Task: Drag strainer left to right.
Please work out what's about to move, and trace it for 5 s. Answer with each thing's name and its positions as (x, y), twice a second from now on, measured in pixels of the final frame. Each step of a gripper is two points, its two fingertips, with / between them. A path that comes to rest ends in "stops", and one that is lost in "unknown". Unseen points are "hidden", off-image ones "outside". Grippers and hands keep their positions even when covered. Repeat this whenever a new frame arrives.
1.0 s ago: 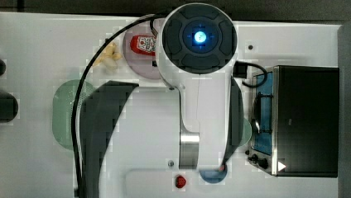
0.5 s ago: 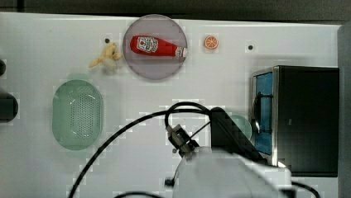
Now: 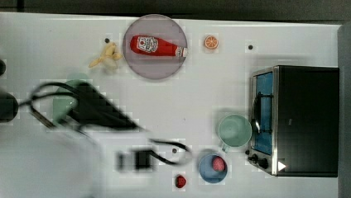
green oval strainer: (78, 114) (78, 114) (78, 114) (78, 114) (81, 117) (86, 118) (105, 118) (129, 117) (157, 112) (186, 112) (195, 114)
gripper: (136, 150)/(101, 119) (59, 141)/(38, 117) (62, 137)/(56, 111) (77, 127)/(76, 105) (101, 135)/(101, 114) (104, 130)/(104, 108) (122, 135)/(124, 112) (146, 130)/(147, 109) (173, 125)/(174, 104) (200, 127)/(203, 106) (207, 129)/(207, 108)

